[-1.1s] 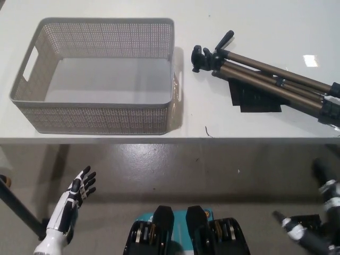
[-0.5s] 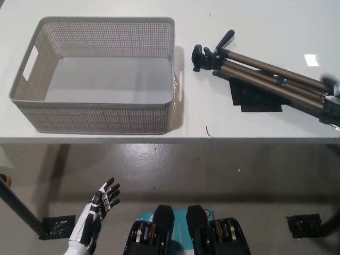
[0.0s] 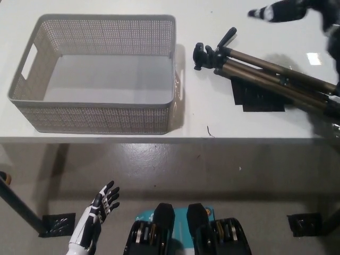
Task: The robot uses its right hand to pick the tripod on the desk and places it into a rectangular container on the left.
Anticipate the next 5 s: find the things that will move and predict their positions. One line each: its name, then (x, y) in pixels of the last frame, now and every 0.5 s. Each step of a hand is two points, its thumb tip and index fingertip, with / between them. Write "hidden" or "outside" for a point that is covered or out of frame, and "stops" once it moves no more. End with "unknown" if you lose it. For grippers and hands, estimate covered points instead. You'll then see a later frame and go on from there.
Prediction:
bronze and black folded tripod: (281, 81) (281, 81) (281, 81) (280, 83) (281, 79) (278, 7) hidden hidden (156, 23) (163, 27) (142, 41)
left robot hand: (100, 194)/(113, 182) (99, 195)/(113, 181) (98, 196)/(112, 182) (98, 196)/(112, 182) (99, 198)/(113, 183) (99, 199)/(113, 184) (99, 204)/(114, 190) (103, 205)/(118, 191) (108, 203)/(123, 189) (109, 200)/(123, 187) (115, 197)/(129, 184)
right robot hand: (249, 14)/(300, 0) (256, 80)/(248, 37) (280, 104)/(271, 62) (282, 108)/(278, 72) (269, 94)/(274, 52) (254, 18)/(263, 3) outside outside (148, 40)/(139, 3) (154, 42)/(144, 8) (137, 58)/(118, 25)

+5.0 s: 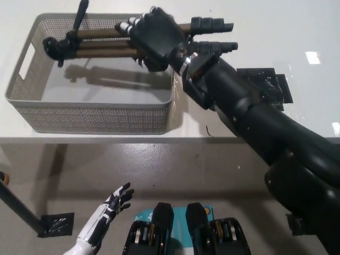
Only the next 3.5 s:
bronze and black folded tripod: (140, 42) (126, 57) (124, 64) (125, 63) (123, 64) (121, 65) (124, 64) (124, 64)
left robot hand: (116, 197)/(130, 183) (120, 205)/(133, 192) (121, 207)/(134, 194) (121, 206)/(134, 194) (118, 195)/(131, 183) (111, 170)/(125, 158) (109, 163)/(123, 150) (108, 161)/(122, 149)
right robot hand: (136, 59)/(116, 27) (133, 55)/(116, 18) (138, 34)/(139, 0) outside (256, 138)/(294, 76) (238, 217)/(269, 170) (227, 215)/(252, 168) (224, 212)/(248, 164)

